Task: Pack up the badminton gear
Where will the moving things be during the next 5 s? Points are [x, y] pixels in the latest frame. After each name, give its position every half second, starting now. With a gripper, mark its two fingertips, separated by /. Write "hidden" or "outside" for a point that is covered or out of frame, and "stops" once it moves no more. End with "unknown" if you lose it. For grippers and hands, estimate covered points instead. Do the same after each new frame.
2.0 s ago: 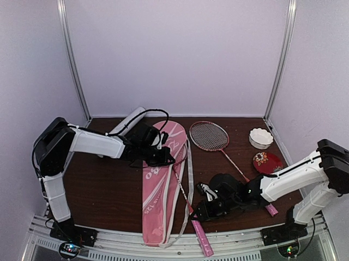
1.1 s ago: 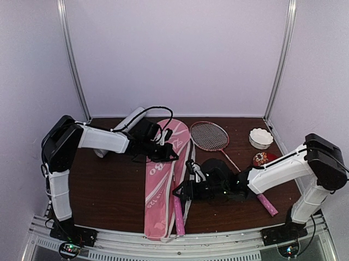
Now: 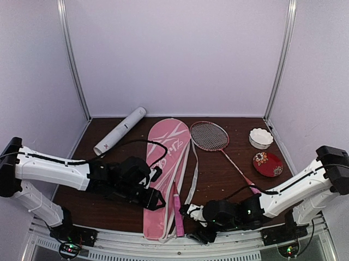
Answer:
robot's left gripper: [155, 201]/[165, 204] [161, 207]/[170, 210] [159, 210]/[166, 212] [160, 210]/[166, 213] [163, 212]/[163, 212] [163, 207]/[163, 207] [164, 208]/[164, 208] [165, 206]/[165, 206] [164, 209]/[164, 209] [163, 208]/[163, 208] [165, 202]/[165, 202]
robot's right gripper: [187, 236]/[194, 223] [177, 238]/[183, 224] [177, 241]/[182, 228] [176, 237]/[180, 227] [176, 235]/[180, 226] [174, 234]/[177, 226] [170, 231]/[172, 226] [165, 232]/[166, 228] [162, 233]/[165, 224] [173, 216]/[175, 214] [169, 213]/[170, 213]

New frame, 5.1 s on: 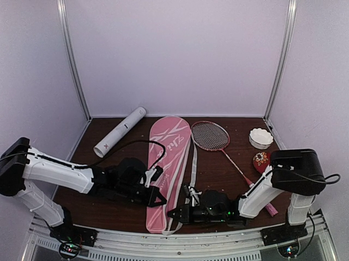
pink racket bag: [167, 170] [168, 170] [169, 168] [169, 167] [169, 166] [168, 164] stops
pink-handled badminton racket: [231, 164] [231, 164] [231, 163] [231, 163] [231, 163] [231, 163] [229, 164] [228, 164] [230, 165] [233, 166] [221, 176]
robot's left gripper: [166, 201]/[166, 201] [168, 200]/[168, 200] [169, 199]/[169, 199] [168, 198]/[168, 198] [166, 194]/[166, 194] [167, 193]/[167, 193] [167, 192]/[167, 192] [167, 192]/[167, 192] [167, 192]/[167, 192] [166, 190]/[166, 190] [165, 185]/[165, 185]
robot's right gripper: [168, 213]/[169, 213] [169, 214]/[171, 214] [160, 210]/[161, 211] [179, 191]/[187, 190] [234, 170]/[243, 171] [237, 171]/[245, 171] [232, 172]/[237, 172] [231, 170]/[238, 169] [234, 170]/[235, 170] [237, 179]/[238, 179] [234, 204]/[236, 204]

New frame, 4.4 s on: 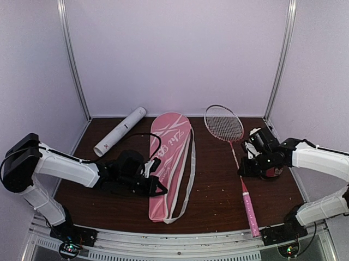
pink-handled badminton racket: [235, 164] [223, 175] [211, 185] [199, 192] [187, 183] [180, 176] [178, 175] [178, 175] [178, 173] [175, 172] hidden
robot's left gripper: [166, 191]/[166, 191] [165, 186]/[165, 186] [165, 183]/[165, 183] [166, 186]/[166, 186] [168, 190]/[168, 190] [169, 193]/[170, 193] stops
robot's right gripper: [238, 173]/[239, 173] [235, 201]/[236, 201] [222, 207]/[223, 206] [203, 198]/[204, 198] [189, 181]/[190, 181] [179, 168]/[182, 169] [186, 181]/[196, 178] [194, 227]/[201, 215] [193, 227]/[197, 219] [182, 216]/[184, 212] [177, 220]/[178, 218]

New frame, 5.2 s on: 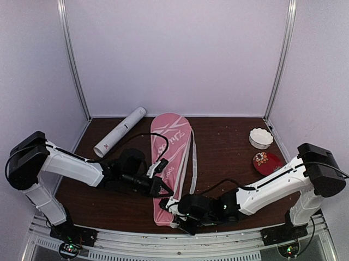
pink racket bag: [170, 165] [173, 169] [172, 168] [172, 168] [172, 168] [172, 168] [170, 168] [167, 168] [163, 174] stops
robot's left gripper: [173, 194]/[173, 194] [172, 200]/[172, 200] [171, 200]/[171, 200] [171, 200]/[171, 200] [168, 197]/[172, 198] [163, 167]/[168, 167] [171, 169]/[175, 169] [171, 186]/[175, 187] [167, 197]/[172, 199] [169, 161]/[174, 162] [171, 170]/[175, 171]
robot's right gripper: [175, 220]/[176, 218] [178, 224]/[183, 216] [178, 223]/[178, 222] [170, 223]/[170, 223] [171, 222]/[174, 216] [186, 190]/[190, 187] [191, 165]/[195, 165] [199, 161]/[203, 161] [197, 144]/[202, 145] stops

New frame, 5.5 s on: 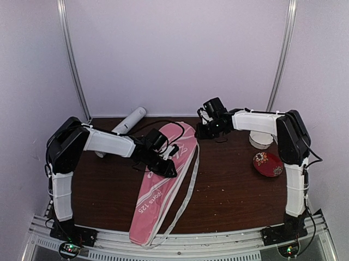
robot's left gripper: [173, 176]/[176, 177] [173, 177]/[177, 178] [172, 184]/[175, 185] [172, 185]/[175, 186] [172, 185]/[175, 186] [172, 185]/[175, 186] [172, 185]/[175, 186] [173, 186]/[175, 187] [175, 187]/[177, 187] [175, 187]/[177, 187] [167, 185]/[175, 186]
robot's right gripper: [196, 136]/[201, 135] [194, 135]/[199, 134] [197, 141]/[202, 141] [195, 140]/[199, 140] [197, 142]/[202, 142] [196, 140]/[201, 140] [196, 143]/[199, 144] [200, 144]/[200, 144] [202, 152]/[202, 152] [199, 155]/[199, 155] [198, 147]/[198, 147]

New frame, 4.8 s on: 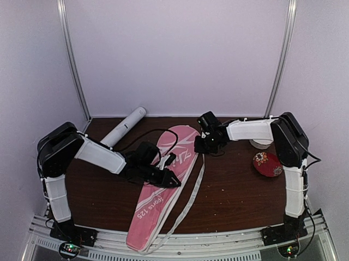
pink racket bag: [164, 184] [162, 181] [165, 181] [170, 179] [172, 177] [173, 176] [174, 175] [177, 174] [181, 171] [183, 166] [184, 166]
robot's left gripper: [175, 185]/[180, 185] [143, 191]/[153, 194] [147, 197]/[155, 199] [154, 197]/[161, 196] [155, 190]/[166, 192] [155, 211]/[158, 230] [167, 225]/[165, 244] [177, 221]/[177, 238] [175, 214]/[176, 230] [172, 208]/[175, 224] [176, 206]/[178, 226]
robot's right gripper: [199, 150]/[199, 150] [198, 147]/[198, 147] [196, 150]/[197, 150] [193, 156]/[193, 156] [194, 148]/[194, 148] [196, 150]/[196, 150] [195, 149]/[195, 149] [198, 155]/[198, 155] [199, 171]/[200, 171] [197, 190]/[197, 190] [199, 189]/[200, 189]

